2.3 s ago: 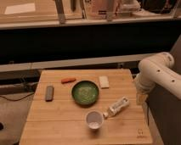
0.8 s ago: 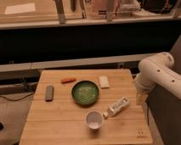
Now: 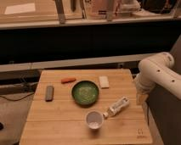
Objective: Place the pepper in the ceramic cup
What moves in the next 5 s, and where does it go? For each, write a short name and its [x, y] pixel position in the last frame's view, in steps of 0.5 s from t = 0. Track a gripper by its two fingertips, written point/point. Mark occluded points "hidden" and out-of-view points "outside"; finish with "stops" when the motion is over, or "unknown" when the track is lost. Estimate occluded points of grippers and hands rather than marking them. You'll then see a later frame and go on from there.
robot's right gripper: [140, 105]/[134, 85] [140, 105]/[134, 85] [140, 105]/[134, 85] [140, 105]/[134, 85] [140, 105]/[134, 85] [140, 105]/[134, 85] [135, 103]/[129, 83] [124, 98]/[117, 79] [115, 93]/[108, 75] [109, 90]/[100, 73] [104, 88]/[94, 71]

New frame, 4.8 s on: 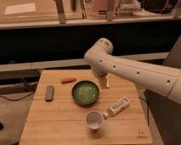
robot's right gripper: [104, 88]/[95, 71] [102, 86]/[92, 70] [98, 84]/[87, 69] [94, 83]/[82, 68] [92, 82]/[80, 68] [90, 82]/[78, 69] [88, 84]/[77, 72] [88, 83]/[77, 72] [88, 84]/[76, 72] [87, 84]/[74, 72] [84, 82]/[77, 76]

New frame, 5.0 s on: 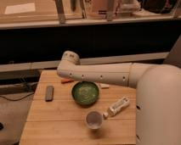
robot's right gripper: [84, 82]/[77, 76] [87, 82]/[82, 77] [91, 84]/[81, 75] [94, 85]/[80, 74] [95, 85]/[81, 73] [93, 85]/[81, 73] [92, 83]/[80, 70] [89, 82]/[79, 67] [85, 80]/[77, 65] [81, 80]/[74, 65] [76, 80]/[70, 65]

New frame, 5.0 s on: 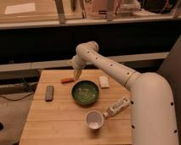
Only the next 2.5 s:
robot's right gripper: [76, 80]/[70, 65] [73, 80]/[68, 65] [70, 80]/[66, 65] [67, 82]/[64, 67] [67, 85]/[64, 71] [66, 86]/[64, 74]

